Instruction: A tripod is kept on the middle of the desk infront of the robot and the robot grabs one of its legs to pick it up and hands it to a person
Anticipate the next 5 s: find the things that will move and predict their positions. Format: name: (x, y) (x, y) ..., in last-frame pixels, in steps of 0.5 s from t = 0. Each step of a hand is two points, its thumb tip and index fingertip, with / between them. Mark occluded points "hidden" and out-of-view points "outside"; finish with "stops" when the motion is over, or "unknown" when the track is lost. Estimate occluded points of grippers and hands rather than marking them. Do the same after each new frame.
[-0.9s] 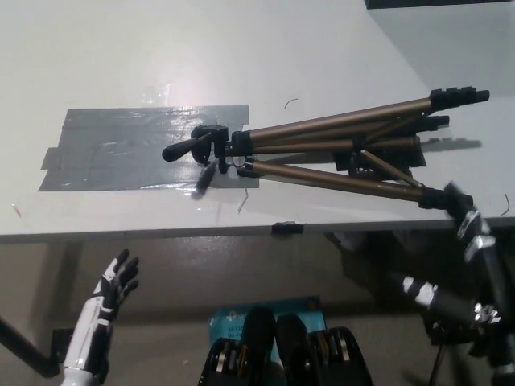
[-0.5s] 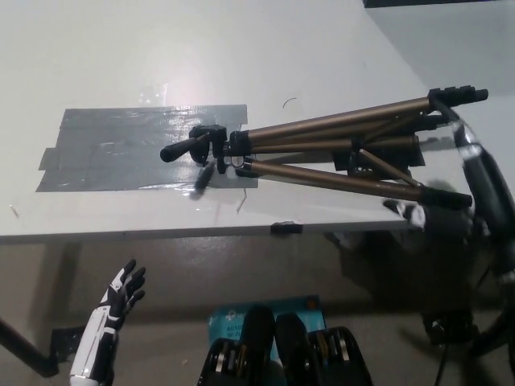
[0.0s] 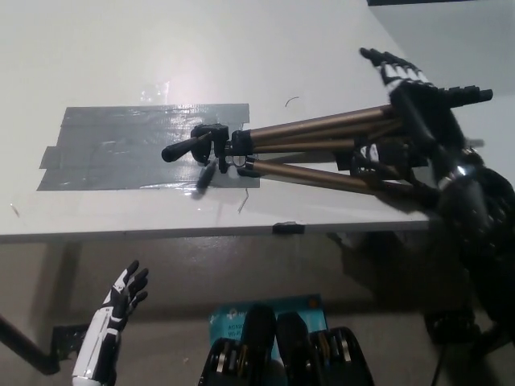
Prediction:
bronze and black tripod: (336, 148) (336, 148) (338, 148) (325, 138) (299, 107) (307, 99) (298, 80) (240, 50) hidden hidden hidden
left robot hand: (124, 294)/(137, 261) (132, 290)/(146, 258) (135, 293)/(149, 259) (136, 290)/(150, 257) (138, 283)/(151, 251) (138, 280)/(152, 249) (139, 280)/(152, 250) (141, 281)/(154, 251) (141, 284)/(154, 255) (139, 300)/(152, 269) (135, 321)/(148, 292)
right robot hand: (348, 153)/(360, 51) (351, 135)/(336, 44) (349, 137)/(345, 84) (338, 129)/(331, 96) (315, 96)/(300, 61) (322, 92)/(311, 59) (321, 81)/(315, 43) (295, 86)/(296, 12) (311, 136)/(318, 49) (336, 237)/(353, 135) (334, 326)/(364, 243)
human hand: outside outside outside outside (295, 56)/(310, 68) (288, 75)/(304, 80) (269, 55)/(285, 57) (228, 23)/(244, 23) outside outside outside

